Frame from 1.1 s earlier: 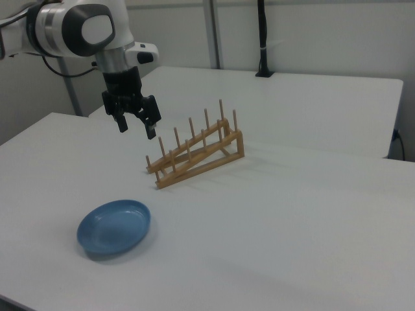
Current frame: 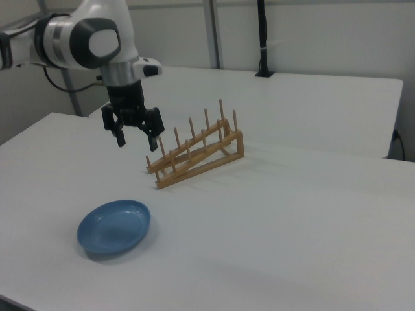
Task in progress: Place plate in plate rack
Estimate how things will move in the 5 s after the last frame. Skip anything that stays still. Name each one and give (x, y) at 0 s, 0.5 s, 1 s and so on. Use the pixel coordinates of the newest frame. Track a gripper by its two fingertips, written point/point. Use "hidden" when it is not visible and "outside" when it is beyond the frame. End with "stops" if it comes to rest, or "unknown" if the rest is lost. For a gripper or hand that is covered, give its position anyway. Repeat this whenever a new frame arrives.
blue plate: (114, 227) (114, 227) (114, 227) (120, 205) (126, 178) (133, 152) (161, 99) (172, 101) (184, 102) (193, 106) (194, 117)
gripper: (152, 148)/(123, 144) (164, 188)/(132, 187) (156, 220)/(134, 220) (146, 225)/(144, 225) (153, 198)/(152, 198) (159, 147)/(158, 147) (180, 103)/(179, 103) (201, 79)/(200, 79) (207, 98)/(206, 99) (210, 103)/(209, 103) (207, 105)/(206, 106)

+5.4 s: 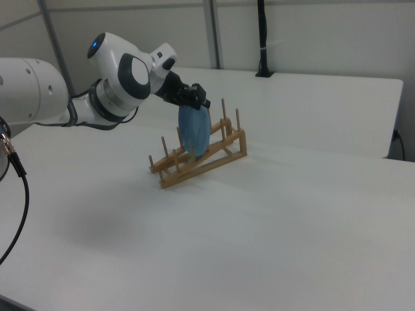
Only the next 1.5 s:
gripper: (207, 105)/(199, 107) (207, 102)/(187, 104) (191, 112)/(173, 110) (156, 126)/(134, 123)

